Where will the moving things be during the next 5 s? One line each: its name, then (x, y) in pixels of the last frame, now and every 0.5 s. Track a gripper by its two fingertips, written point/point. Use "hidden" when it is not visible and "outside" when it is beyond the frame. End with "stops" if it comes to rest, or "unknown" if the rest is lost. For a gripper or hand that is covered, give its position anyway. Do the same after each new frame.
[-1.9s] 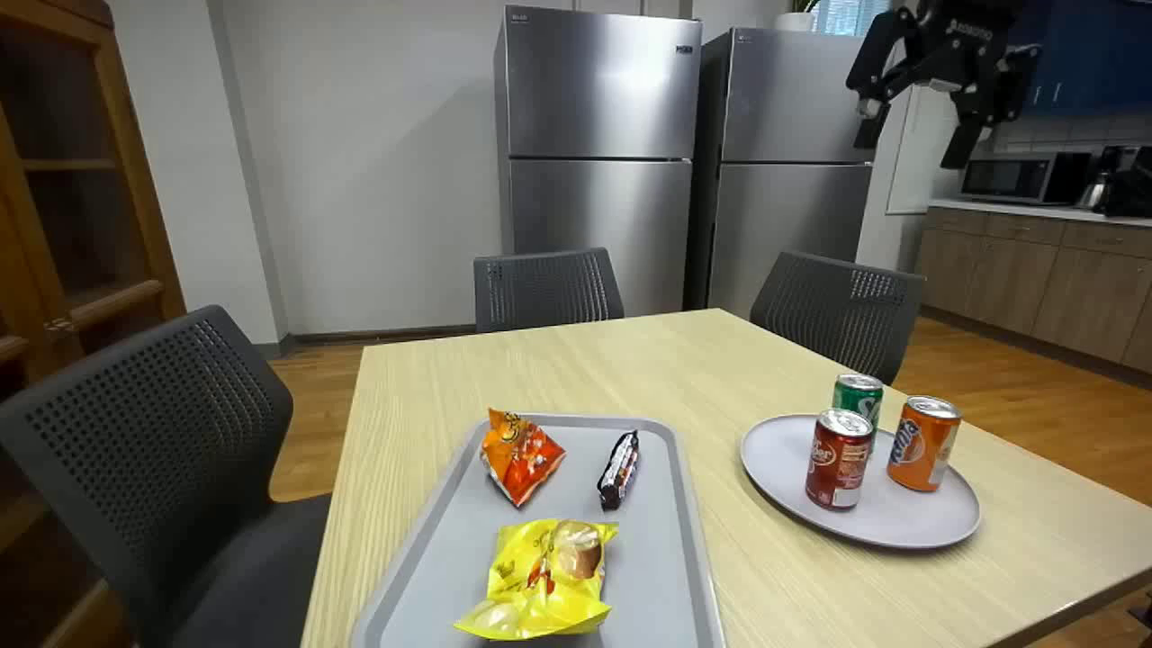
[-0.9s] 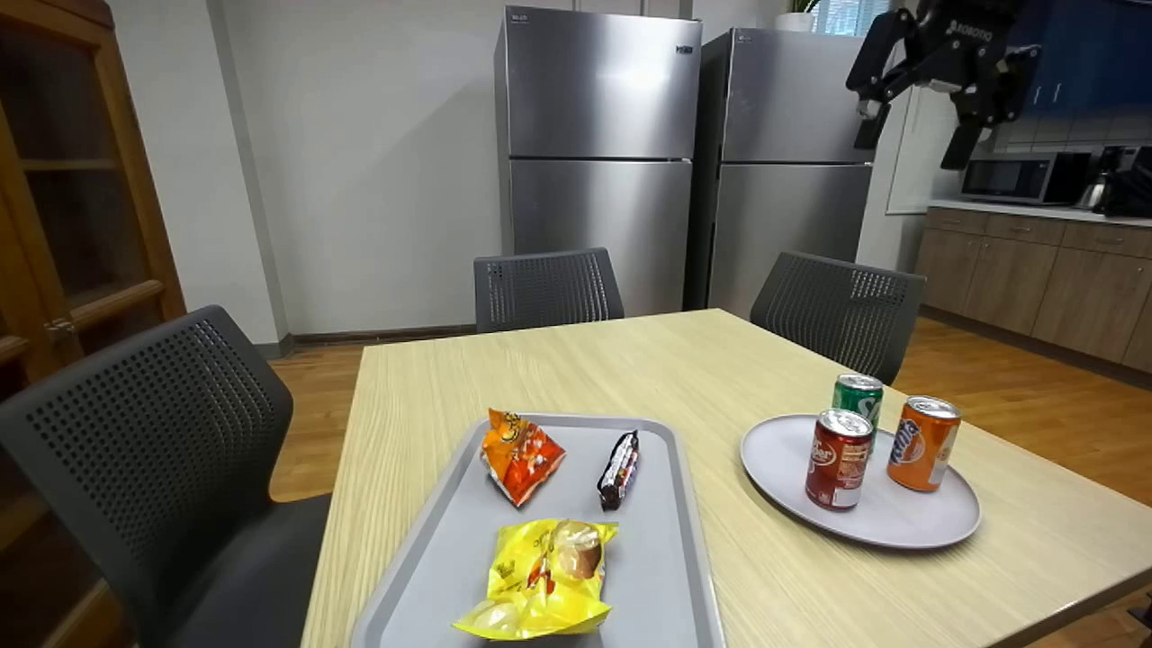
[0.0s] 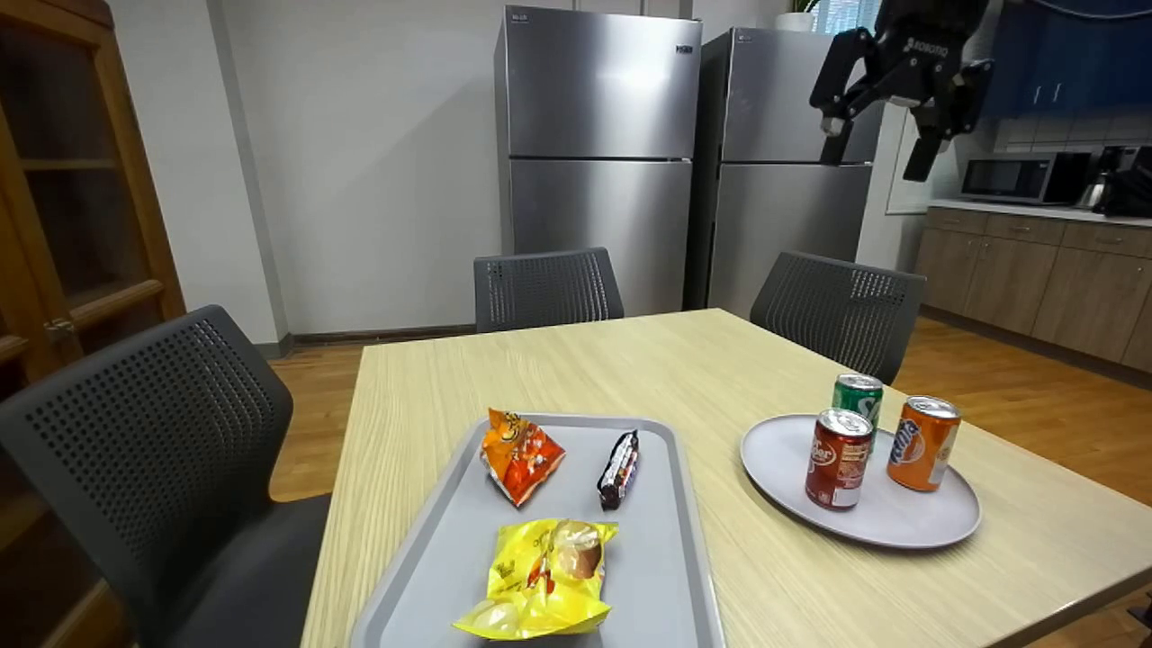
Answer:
gripper: (910, 179)/(835, 167) (863, 202)/(789, 194) (803, 224)/(723, 219) (747, 250)/(658, 248) (716, 286)/(624, 290) (689, 322)/(592, 324) (663, 366)/(563, 367) (644, 419)/(541, 416) (639, 465)/(537, 461) (634, 508)/(534, 505) (609, 531)/(510, 531)

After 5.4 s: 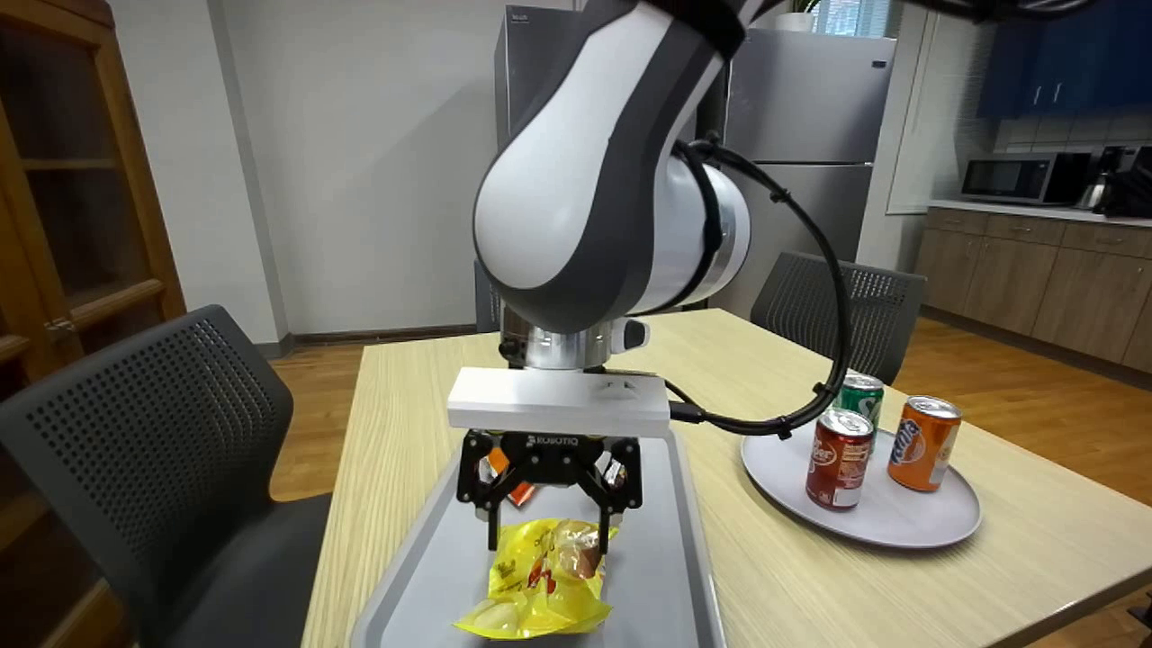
yellow chip bag: (542, 581) (542, 581) (542, 581) (535, 580) (528, 553) (554, 528) (584, 503) (617, 483) (696, 511) (758, 534) (807, 555)
gripper: (598, 544)/(499, 544) (589, 552)/(492, 553) (560, 567)/(515, 568) (534, 563)/(533, 564) (527, 541)/(526, 541) (521, 491)/(520, 490) (555, 466)/(554, 466) (612, 468)/(611, 468) (695, 497)/(694, 497) (768, 521)/(767, 521) (801, 539)/(800, 539)

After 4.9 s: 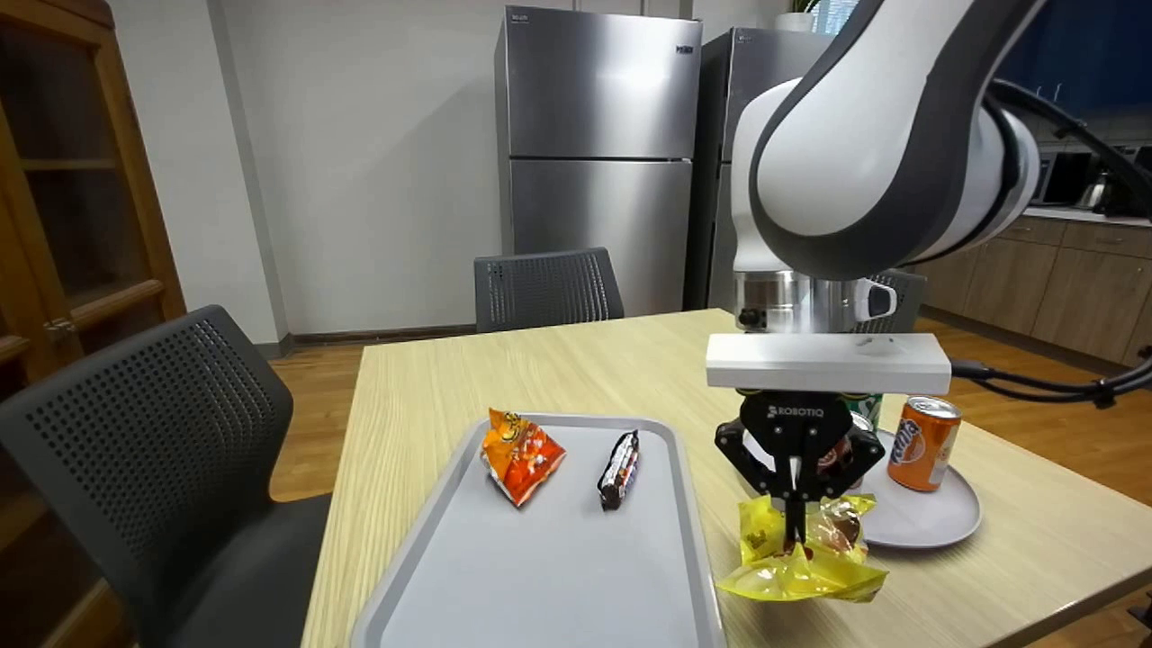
yellow chip bag: (803, 551) (819, 569) (812, 599) stops
gripper: (796, 535)/(795, 535) (810, 551)/(809, 551) (830, 555)/(793, 551) (836, 511)/(743, 504) (789, 460)/(692, 454) (745, 442)/(657, 435) (706, 444)/(628, 437) (675, 447)/(604, 442) (659, 449)/(594, 444) (649, 454)/(586, 447) (646, 460)/(584, 452)

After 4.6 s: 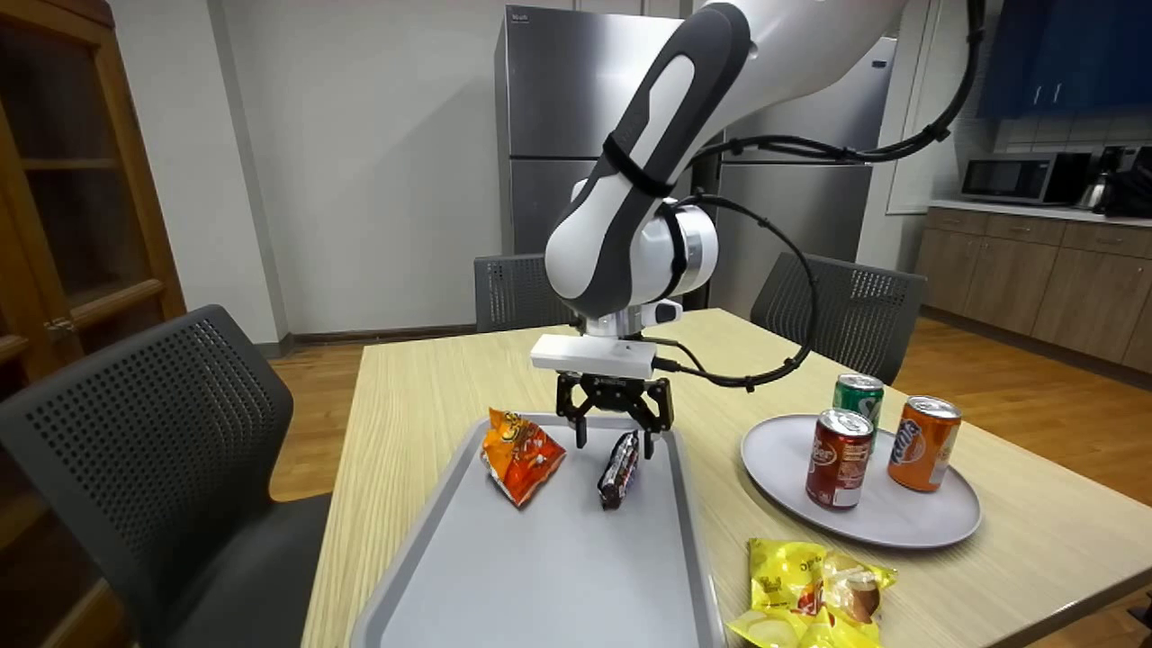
dark wrapped candy bar: (619, 470) (619, 470) (608, 469) (603, 462) (620, 436) (658, 412) (704, 409) (718, 415) (721, 427) (724, 439) (724, 439)
gripper: (648, 455)/(585, 448) (645, 460)/(584, 453) (627, 462)/(598, 458) (621, 458)/(602, 455) (631, 428)/(614, 426) (677, 407)/(660, 404) (723, 405)/(707, 402) (738, 410)/(721, 408) (743, 422)/(725, 419) (752, 413)/(702, 406) (722, 390)/(662, 381)

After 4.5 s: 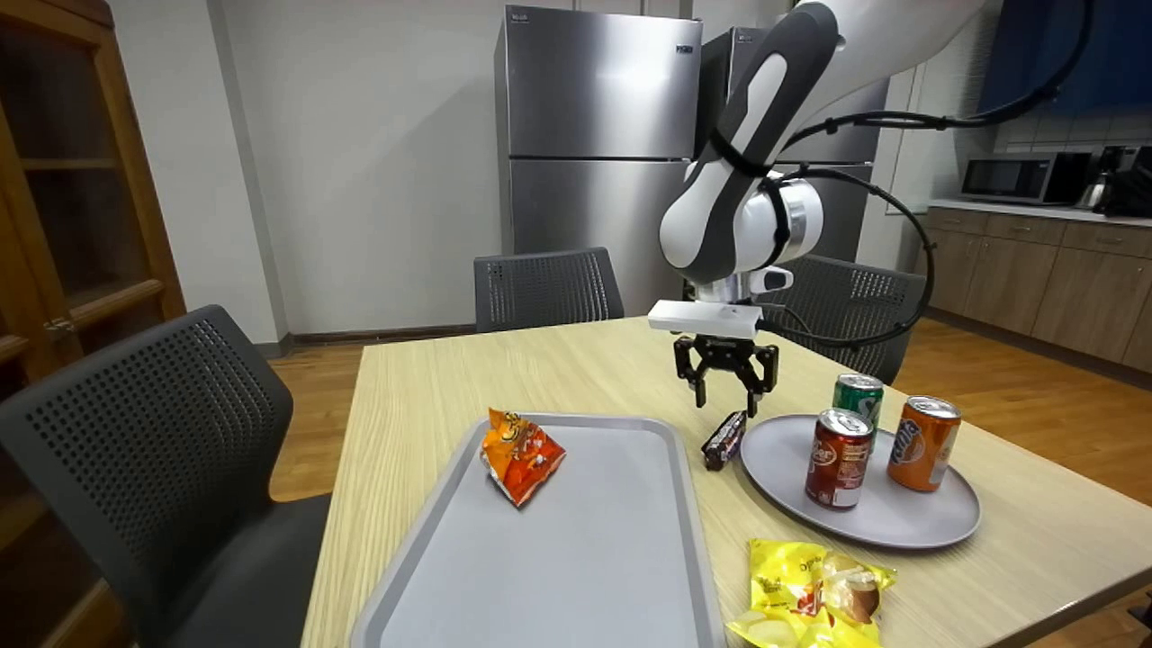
gripper: (752, 415)/(705, 408) (725, 391)/(665, 382) (676, 384)/(615, 375) (622, 392)/(557, 382) (577, 403)/(508, 391) (567, 415)/(498, 404) (559, 426)/(491, 415) (554, 432)/(487, 421) (559, 434)/(493, 424) (549, 437)/(505, 430) (528, 436)/(523, 435)

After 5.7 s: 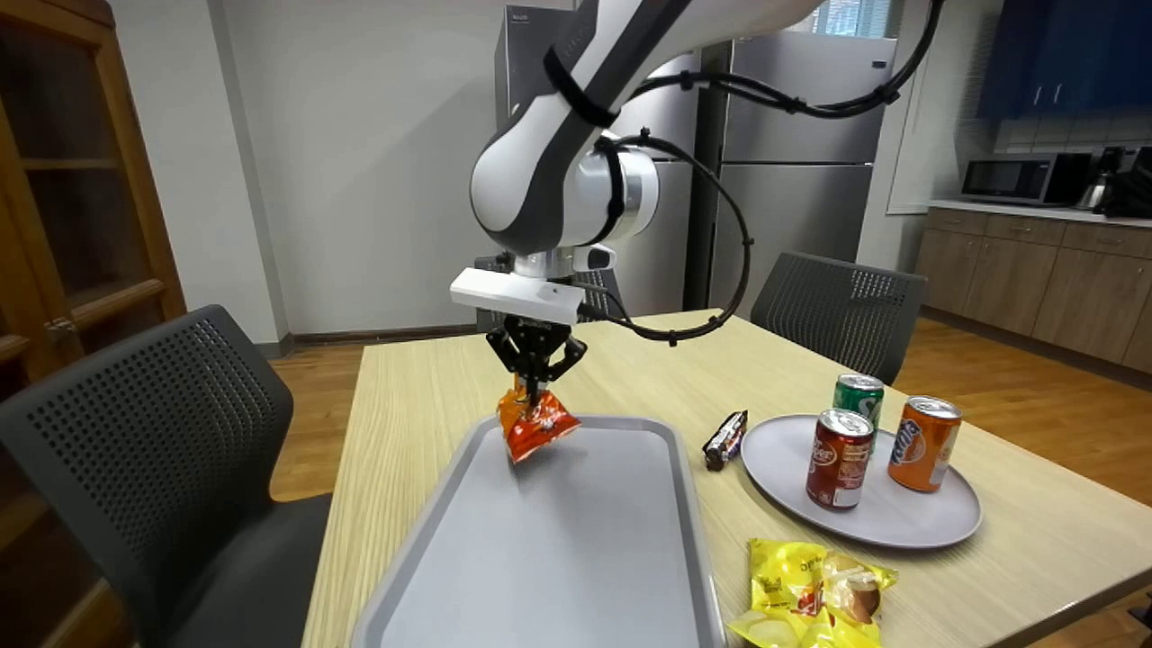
orange snack bag: (533, 419) (571, 388) (625, 371) (650, 376) (671, 383) (691, 391) stops
gripper: (533, 404)/(533, 404) (572, 374)/(572, 373) (626, 358)/(626, 358) (664, 355)/(664, 355) (681, 363)/(681, 363) (694, 379)/(694, 378) (707, 376)/(680, 370) (728, 354)/(671, 344) (758, 355)/(695, 347) (809, 358)/(740, 354) (859, 376)/(784, 379)

